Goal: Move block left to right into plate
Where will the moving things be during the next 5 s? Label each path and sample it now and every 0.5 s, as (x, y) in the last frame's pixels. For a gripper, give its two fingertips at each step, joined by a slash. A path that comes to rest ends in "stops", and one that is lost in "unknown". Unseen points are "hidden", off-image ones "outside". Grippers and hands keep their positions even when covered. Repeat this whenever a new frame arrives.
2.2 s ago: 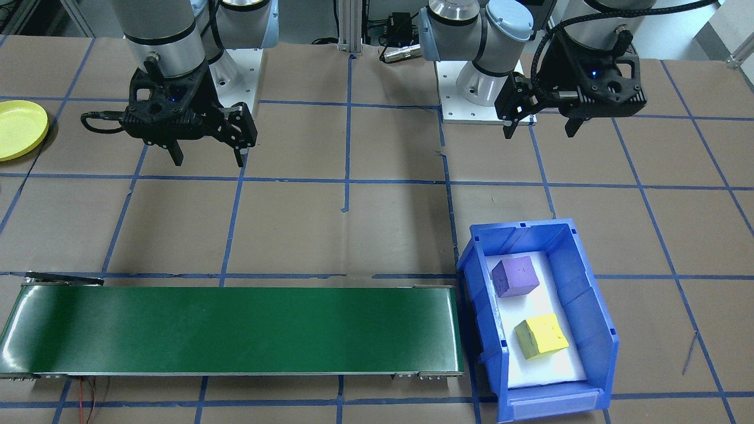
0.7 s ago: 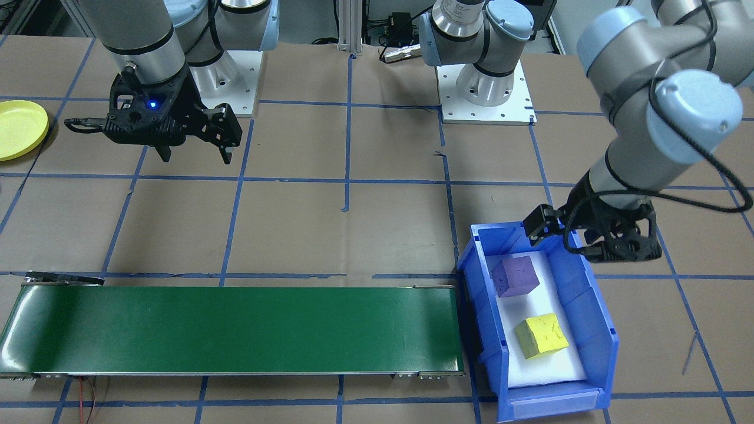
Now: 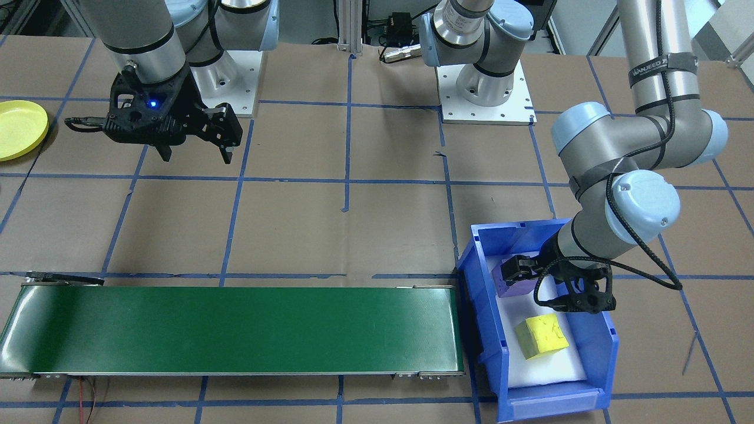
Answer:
purple block: (515, 277) (515, 277) (522, 271) (530, 265) (497, 284) (464, 303) (430, 322) (413, 322) (395, 322) (374, 322) (353, 322)
left gripper: (166, 161)/(227, 163) (166, 161)/(227, 163) (166, 161)/(227, 163) (166, 161)/(227, 163) (163, 165)/(225, 166) (160, 169)/(223, 170) (157, 173)/(220, 174) (169, 233)/(233, 233) (183, 295)/(245, 293) (198, 303)/(257, 303) (213, 312)/(268, 312)
right gripper: (507, 284)/(554, 284) (501, 288)/(539, 279) (508, 280)/(549, 272) (517, 271)/(563, 266) (481, 288)/(527, 286) (443, 306)/(489, 307) (406, 324)/(452, 328) (457, 320)/(508, 319) (511, 315)/(567, 309) (520, 328)/(570, 322) (528, 340)/(573, 335)

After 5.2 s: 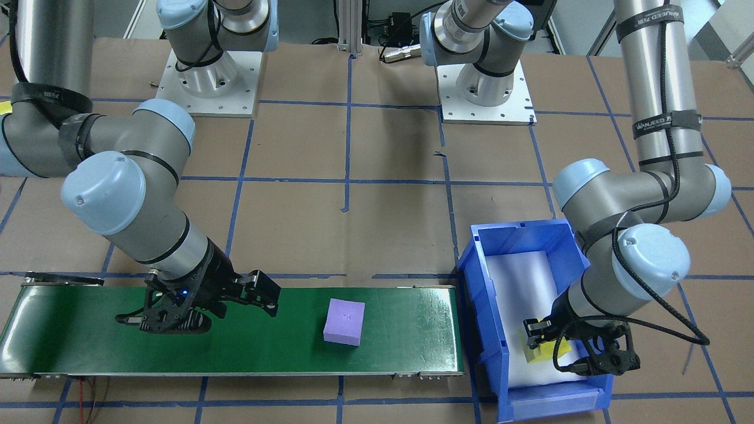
purple block: (344, 322) (325, 322) (306, 322) (287, 323) (259, 324) (231, 325) (203, 326) hidden hidden hidden hidden
yellow block: (547, 339) (511, 325) (475, 311) (439, 297) (433, 304) (427, 311) (421, 318) (403, 318) (384, 318) (365, 318) (346, 318)
left gripper: (220, 316)/(273, 316) (222, 318)/(275, 318) (223, 320)/(276, 320) (225, 323)/(278, 321) (209, 326)/(259, 324) (193, 330)/(240, 327) (176, 333)/(221, 330) outside outside outside outside
right gripper: (531, 346)/(575, 340) (493, 330)/(537, 327) (454, 313)/(499, 313) (416, 296)/(460, 300) (410, 300)/(455, 304) (405, 305)/(450, 309) (400, 310)/(446, 314) (450, 242)/(505, 244) (502, 173)/(566, 172) (508, 162)/(572, 160) (515, 151)/(578, 149)

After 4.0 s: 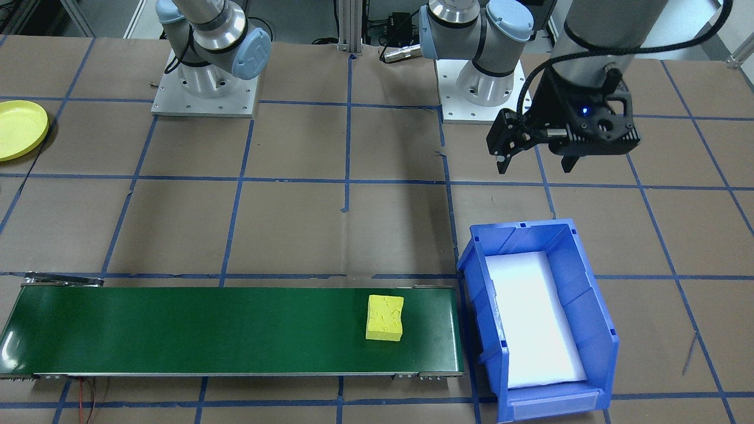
yellow block: (384, 318) (365, 318) (346, 318) (327, 318) (308, 318) (288, 318) (271, 318) (258, 318) (238, 319) (219, 319) (174, 320)
left gripper: outside outside outside outside outside outside (129, 322)/(185, 322) (153, 322)/(202, 327) (161, 318)/(209, 325) (169, 315)/(217, 322) (139, 318)/(185, 320)
right gripper: (502, 173)/(565, 172) (508, 162)/(572, 160) (515, 152)/(578, 149) (516, 144)/(579, 141) (504, 147)/(565, 145) (492, 150)/(551, 148) (482, 152)/(541, 151) stops

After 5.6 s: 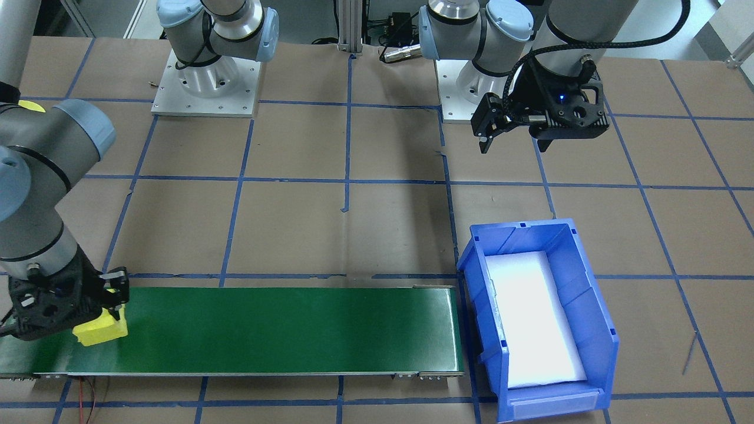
yellow block: (100, 323) hidden hidden hidden hidden (14, 121) stops
left gripper: (73, 329)/(119, 318) outside outside outside outside outside outside outside (193, 200)/(250, 188) (169, 188)/(232, 180) (147, 178)/(214, 172)
right gripper: (483, 153)/(542, 152) (483, 153)/(542, 152) (483, 153)/(542, 152) (483, 153)/(542, 152) (483, 153)/(542, 152) (483, 153)/(542, 152) (483, 153)/(542, 152) (483, 153)/(542, 152) (483, 153)/(542, 152) (495, 152)/(555, 150) (505, 151)/(567, 148)

